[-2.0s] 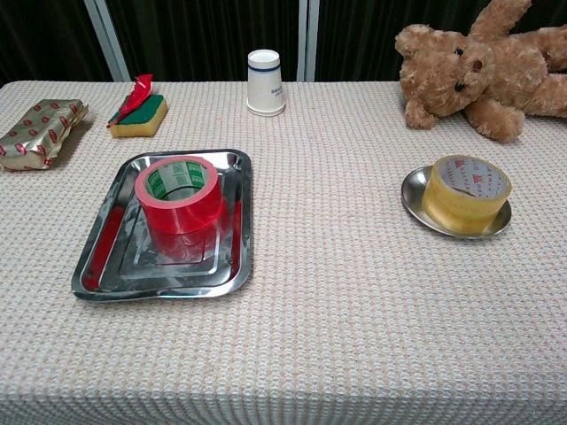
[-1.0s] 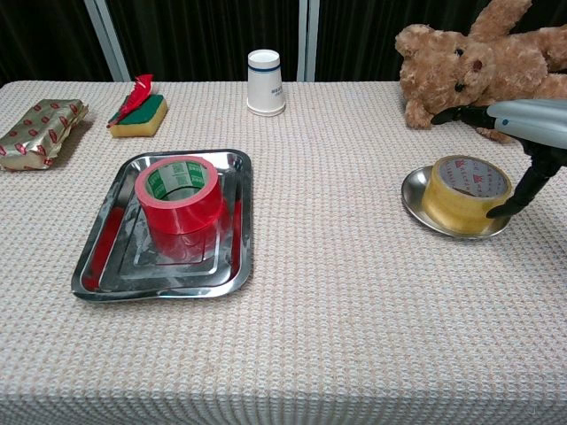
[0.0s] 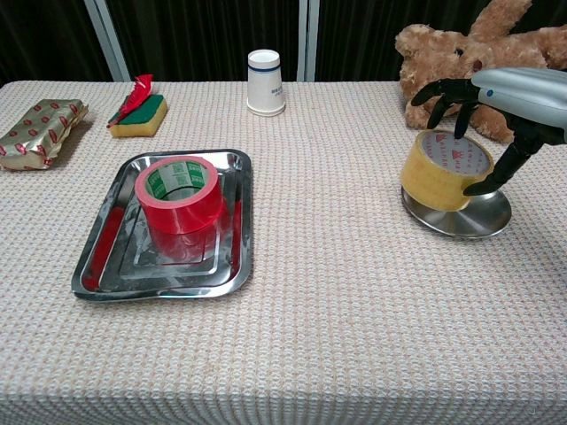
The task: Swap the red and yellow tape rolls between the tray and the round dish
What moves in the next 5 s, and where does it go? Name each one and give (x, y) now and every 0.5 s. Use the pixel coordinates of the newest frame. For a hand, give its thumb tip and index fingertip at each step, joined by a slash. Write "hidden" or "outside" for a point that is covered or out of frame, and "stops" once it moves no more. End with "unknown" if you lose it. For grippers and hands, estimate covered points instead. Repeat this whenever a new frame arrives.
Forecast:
yellow tape roll: (446, 171) (353, 186) (335, 223) stops
red tape roll: (179, 194) (179, 194) (179, 194) (179, 194) (179, 194) (181, 189) (185, 177) (226, 144) (297, 149) (311, 166) (311, 166)
left robot hand: outside outside outside outside (144, 221)/(203, 130) (154, 219)/(212, 137) (164, 204)/(217, 137) (208, 170)/(258, 108) (278, 171)/(327, 114) (279, 188)/(337, 119) (250, 208)/(334, 128)
right robot hand: (465, 192)/(413, 104) (377, 209)/(307, 120) (360, 243)/(279, 151) (416, 183)/(346, 73) outside outside outside outside outside outside outside

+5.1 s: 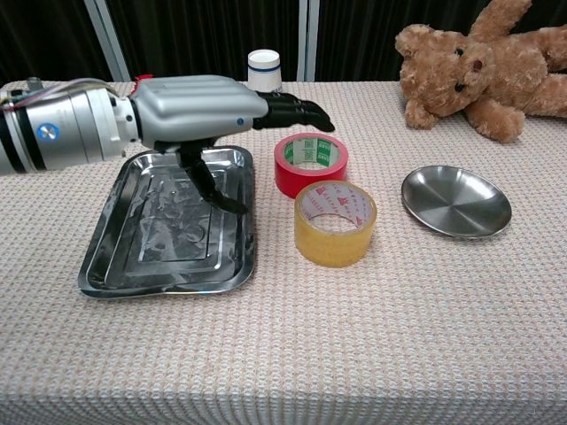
yellow tape roll: (335, 223) (335, 223) (335, 223) (332, 224) (239, 165) (191, 189) (191, 202) stops
red tape roll: (311, 166) (311, 166) (311, 166) (311, 166) (311, 166) (311, 166) (311, 166) (311, 166) (311, 167) (313, 164) (327, 143)
left robot hand: (246, 211)/(333, 129) (296, 232)/(398, 175) (295, 247)/(396, 203) (297, 250)/(382, 216) (212, 197)/(290, 147) (162, 217)/(239, 158) (99, 178)/(164, 93) outside outside outside outside
right robot hand: outside outside outside outside outside outside outside (458, 159)/(401, 57) (350, 187)/(296, 107) (326, 188)/(275, 110) (341, 167)/(295, 82)

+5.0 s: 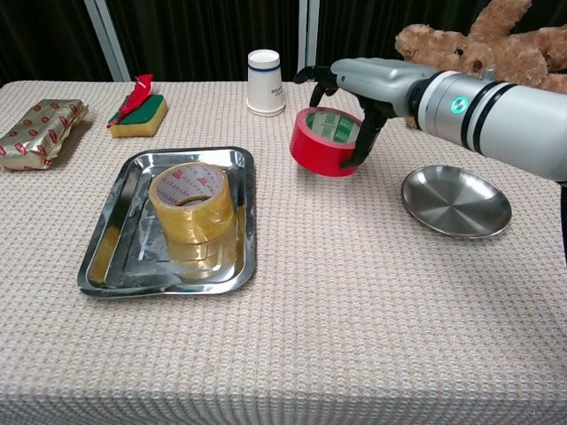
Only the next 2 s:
red tape roll: (328, 142) (437, 150) (453, 180) (456, 192) (455, 193)
right robot hand: (342, 166)/(296, 81) (455, 180)/(401, 79) (471, 208)/(416, 117) (507, 204)/(454, 104) (554, 183)/(509, 63)

